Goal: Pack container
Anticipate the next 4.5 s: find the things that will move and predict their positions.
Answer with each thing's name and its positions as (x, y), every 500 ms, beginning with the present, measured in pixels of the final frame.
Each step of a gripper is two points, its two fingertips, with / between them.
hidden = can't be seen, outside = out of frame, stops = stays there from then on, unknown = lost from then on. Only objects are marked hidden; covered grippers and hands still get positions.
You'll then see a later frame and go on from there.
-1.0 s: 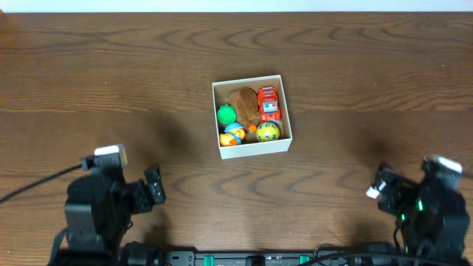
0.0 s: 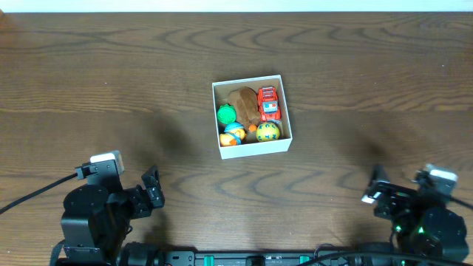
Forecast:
robot's left gripper: (112, 175)/(155, 168) (112, 175)/(155, 168) (112, 175)/(155, 168) (112, 175)/(155, 168) (106, 179)/(150, 170) (115, 160)/(154, 152) (118, 154)/(155, 147) stops
robot's right gripper: (375, 164)/(420, 175) (337, 148)/(380, 139) (334, 151)/(374, 145) stops

